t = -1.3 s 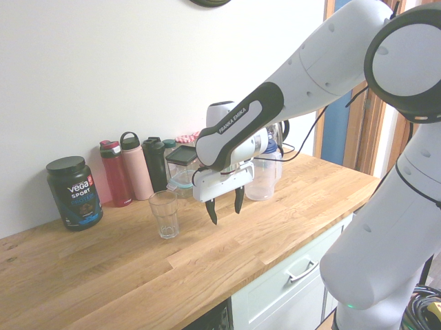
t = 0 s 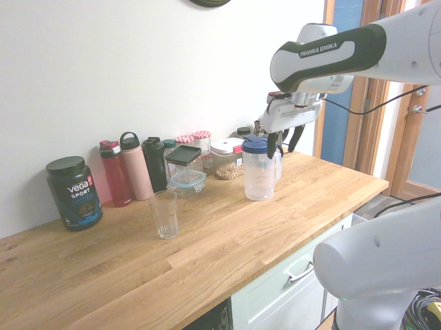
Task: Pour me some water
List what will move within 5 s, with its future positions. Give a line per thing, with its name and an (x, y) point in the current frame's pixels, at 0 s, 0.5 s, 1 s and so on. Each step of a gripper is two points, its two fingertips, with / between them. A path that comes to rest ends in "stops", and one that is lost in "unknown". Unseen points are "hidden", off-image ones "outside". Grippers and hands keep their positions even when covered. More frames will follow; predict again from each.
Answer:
clear pitcher with blue lid: (260, 168) (260, 168) (260, 168) (260, 168) (260, 168) (259, 168) (257, 155) (230, 154) (213, 166) (209, 174) (209, 175)
robot gripper: (270, 159)/(290, 152) (276, 173)/(294, 165) (268, 173)/(286, 165) (267, 172)/(283, 165) (269, 171)/(281, 164) (271, 170)/(279, 165) (270, 152)/(276, 149) (247, 145)/(251, 142) (229, 152)/(231, 147) (221, 157)/(223, 153) (218, 158)/(219, 154)

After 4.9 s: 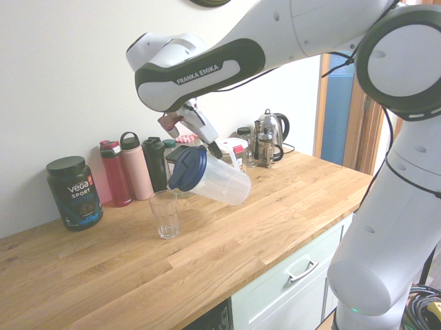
clear pitcher with blue lid: (210, 175) (204, 175) (198, 175) (192, 171) (189, 164) (209, 150) (243, 152) (257, 159) (262, 161) (262, 166) (260, 171)
robot gripper: (220, 158)/(220, 154) (212, 159)/(213, 155) (205, 159)/(206, 156) (200, 156)/(202, 153) (202, 149)/(203, 146) (223, 136)/(225, 132) (257, 141)/(261, 138) (268, 154)/(274, 150) (271, 162)/(279, 158) (271, 168)/(279, 163) (270, 173)/(278, 168)

